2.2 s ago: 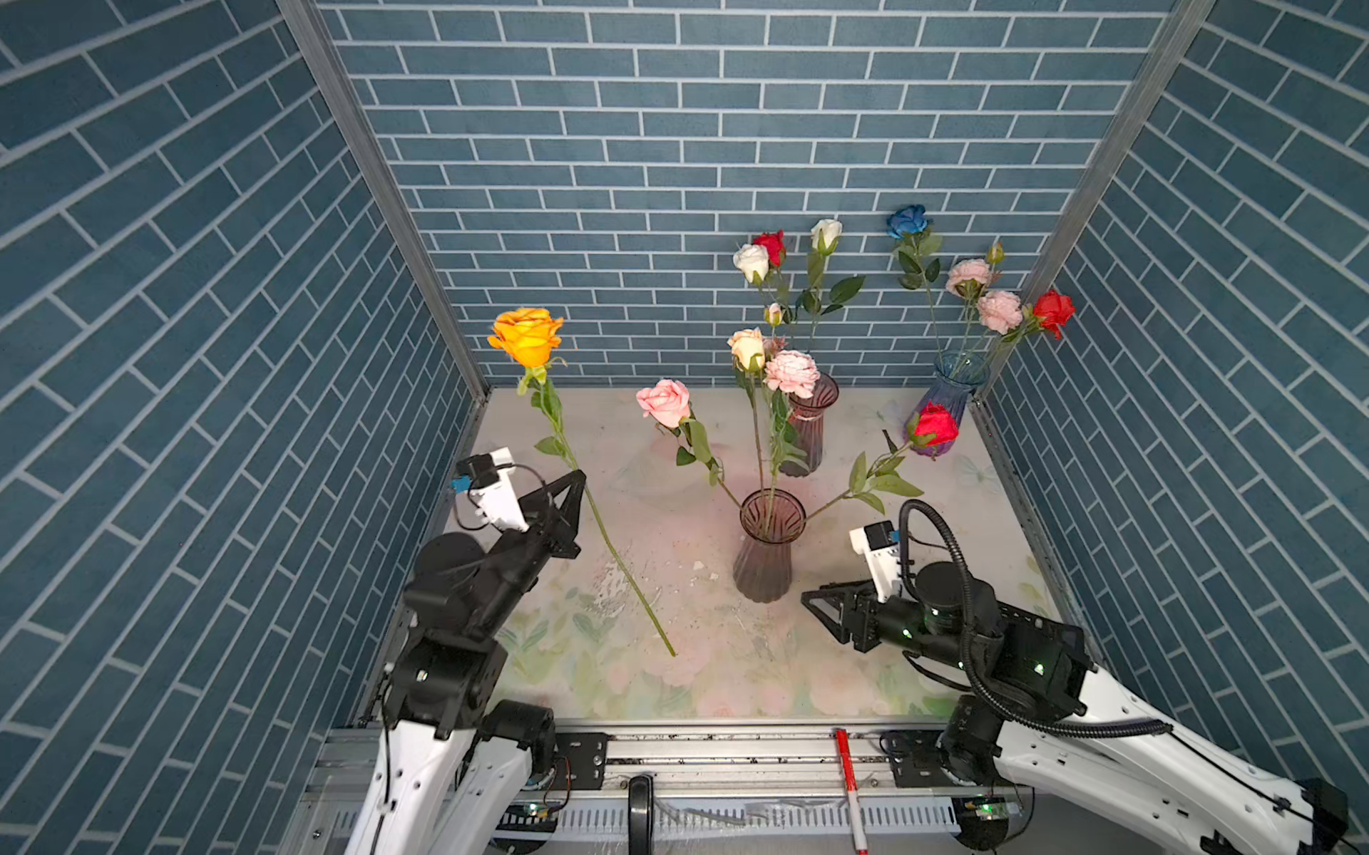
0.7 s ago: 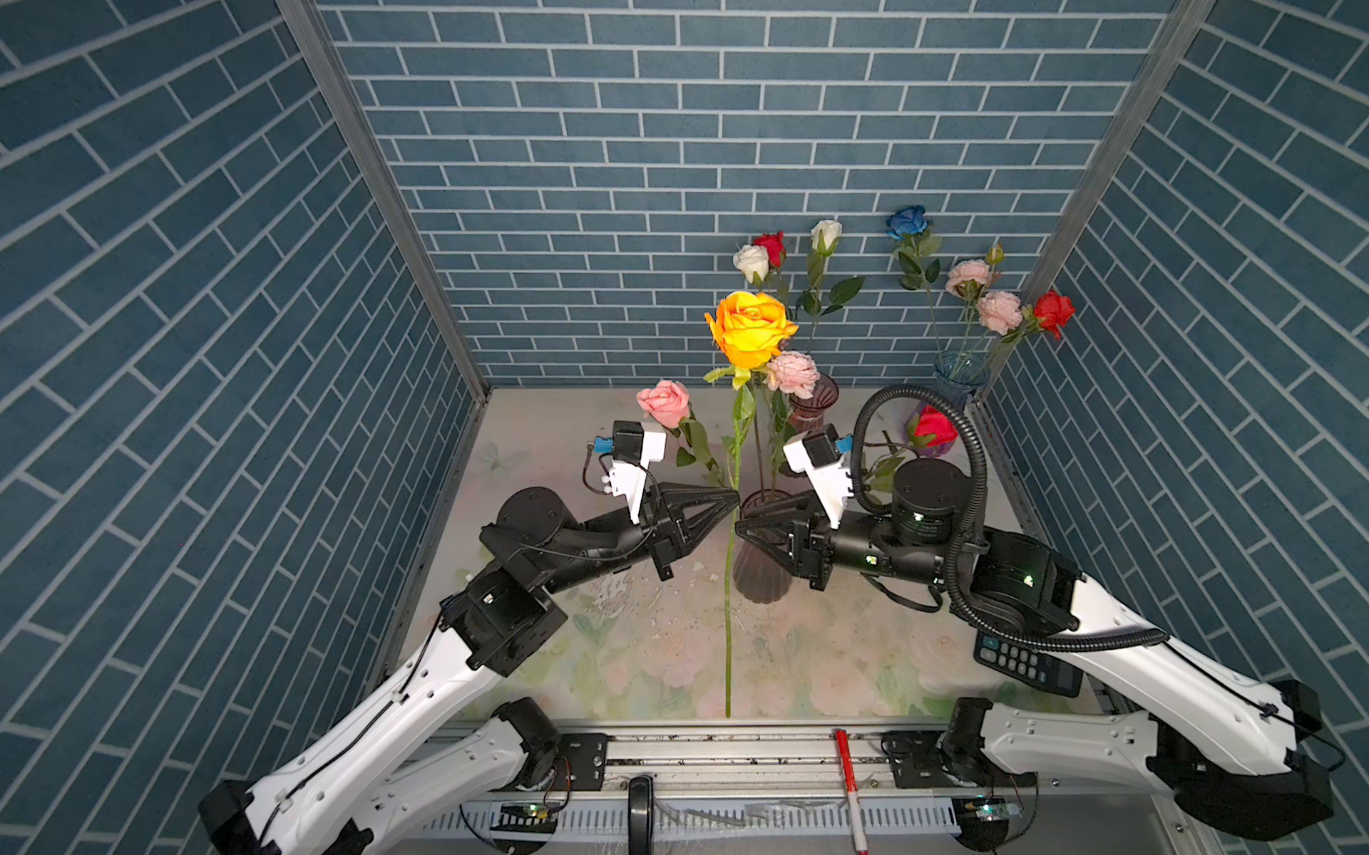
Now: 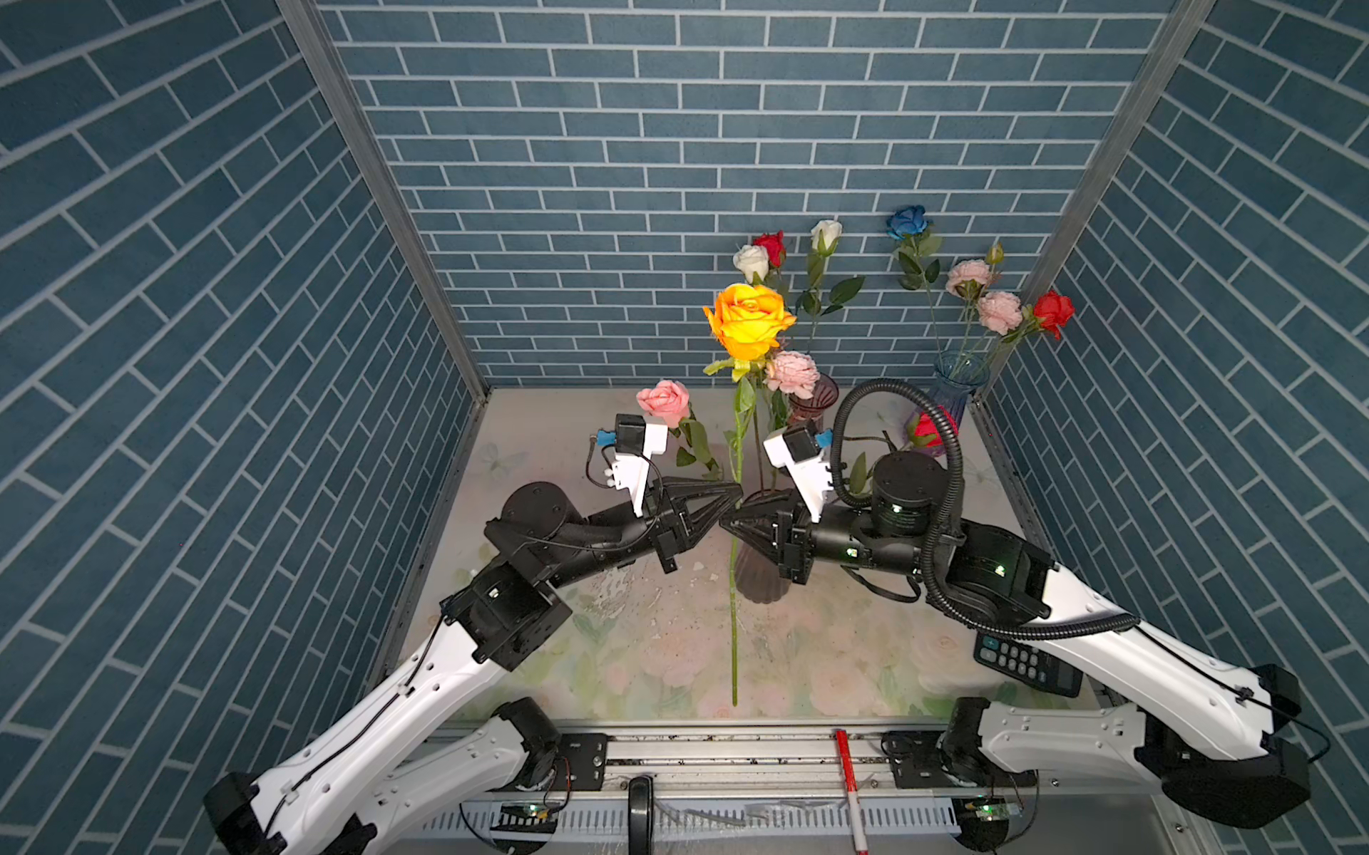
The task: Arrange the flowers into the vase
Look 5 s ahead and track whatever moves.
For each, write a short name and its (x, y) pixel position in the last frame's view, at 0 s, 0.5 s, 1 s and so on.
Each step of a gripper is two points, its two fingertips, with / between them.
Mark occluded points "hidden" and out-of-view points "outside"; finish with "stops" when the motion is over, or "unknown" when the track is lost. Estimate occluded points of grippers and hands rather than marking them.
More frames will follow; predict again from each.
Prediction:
yellow rose: (740, 436) (828, 375) (847, 354) (840, 356) (832, 388) (826, 418) (826, 445) (850, 458) (874, 461) (890, 457) (890, 457)
robot's left gripper: (740, 489)/(741, 490) (686, 478)/(716, 515) (685, 474)/(724, 507) (677, 475)/(715, 507) (673, 479)/(709, 513) (673, 480)/(709, 513) (673, 478)/(707, 510) (671, 479)/(705, 511) (671, 480)/(704, 508) (669, 524)/(706, 534) (676, 568)/(708, 575)
robot's right gripper: (722, 518)/(724, 515) (775, 458)/(777, 457) (825, 387)/(828, 386) (798, 404)/(800, 403) (785, 440)/(799, 436) (796, 435)/(836, 429) (819, 386)/(882, 373) (866, 399)/(928, 386) (892, 465)/(945, 449) (858, 520)/(899, 507) (797, 592)/(823, 573)

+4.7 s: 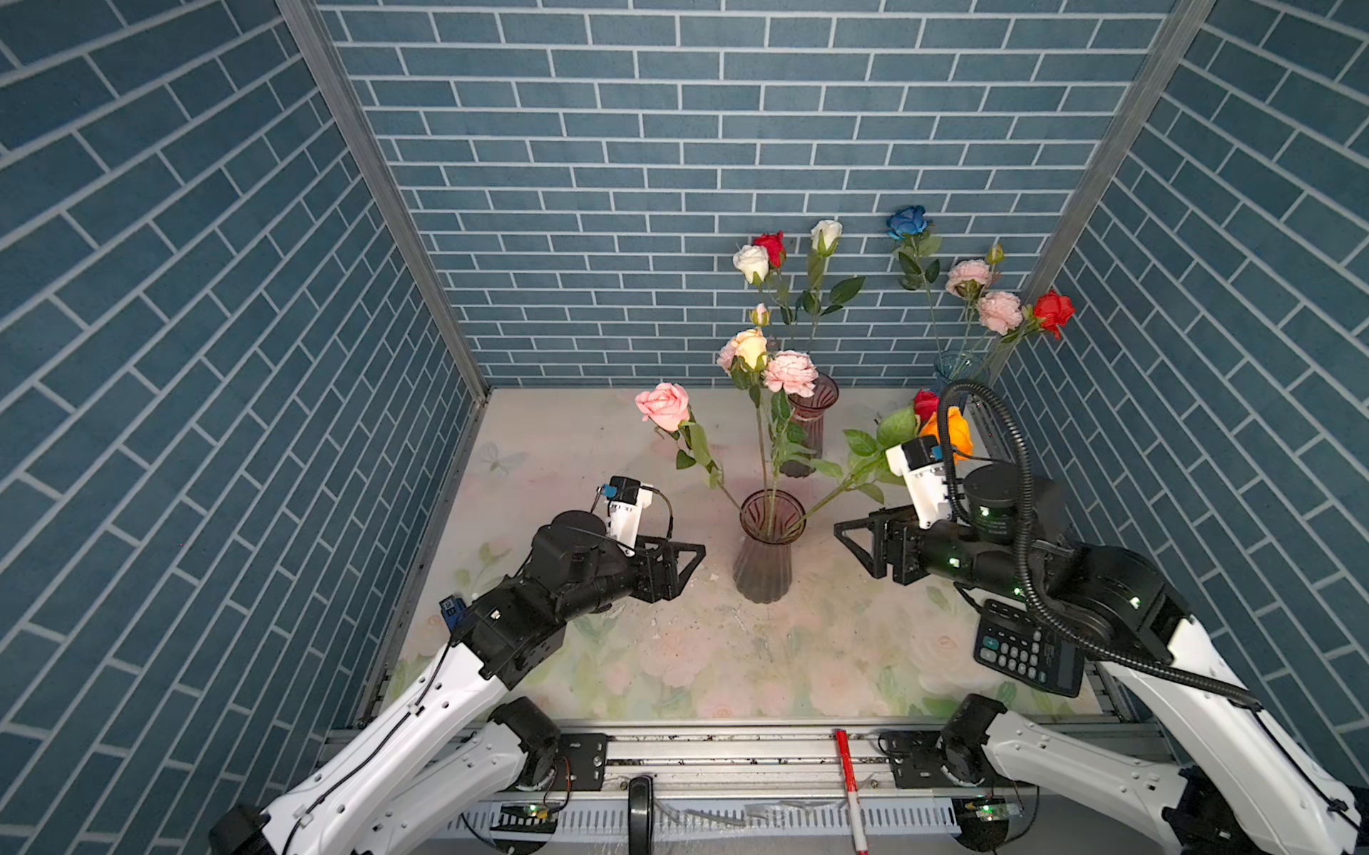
yellow rose: (890, 457) (890, 457) (890, 457) (876, 444) (857, 425) (838, 406) (809, 388) (779, 373) (759, 360) stops
smoky purple ribbed vase: (768, 545) (768, 545) (768, 545) (759, 534) (746, 520) (734, 505) (713, 490) (692, 474) (679, 463) stops
pink rose: (691, 440) (691, 440) (691, 440) (681, 432) (667, 421) (653, 410) (629, 397) (608, 380) (593, 369) stops
peach rose: (753, 398) (753, 398) (753, 398) (744, 388) (731, 375) (719, 362) (695, 349) (672, 335) (658, 324) stops
pale pink carnation: (785, 413) (785, 413) (785, 413) (775, 403) (761, 390) (747, 377) (722, 363) (700, 348) (684, 337) stops
red rose: (877, 457) (877, 457) (877, 457) (864, 444) (845, 426) (827, 408) (799, 392) (772, 377) (753, 364) stops
robot's left gripper: (669, 543)/(704, 551) (682, 570)/(713, 576) (686, 569)/(717, 574) (688, 565)/(718, 569) (687, 566)/(717, 571) (682, 570)/(713, 577) (674, 572)/(706, 580) (665, 570)/(697, 579) (658, 571)/(690, 580) (652, 562)/(689, 571) (604, 528)/(654, 527)
robot's right gripper: (836, 529)/(869, 519) (784, 624)/(812, 605) (774, 617)/(807, 602) (761, 606)/(792, 589) (756, 584)/(782, 572) (735, 547)/(759, 537) (712, 530)/(735, 520) (697, 514)/(720, 505) (681, 503)/(703, 494) (695, 519)/(718, 510) (821, 469)/(867, 461)

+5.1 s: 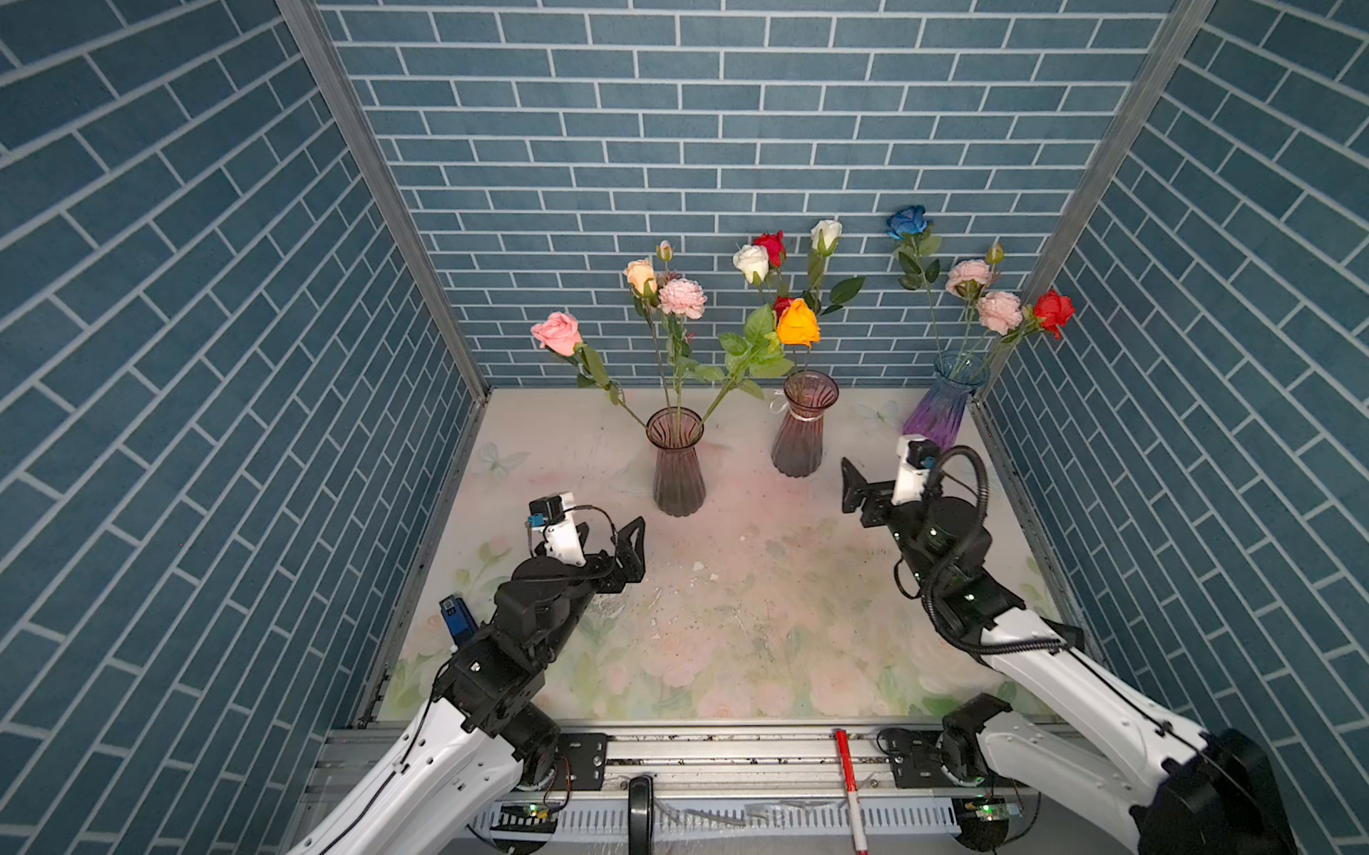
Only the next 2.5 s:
robot's left gripper: (588, 525)/(641, 520) (529, 512)/(587, 501) (509, 520)/(567, 508) (501, 518)/(554, 506) (530, 501)/(583, 499) (536, 504)/(589, 503)
robot's right gripper: (848, 461)/(903, 455) (923, 522)/(979, 533) (918, 505)/(972, 515) (918, 503)/(971, 513) (923, 509)/(977, 520) (913, 501)/(965, 509)

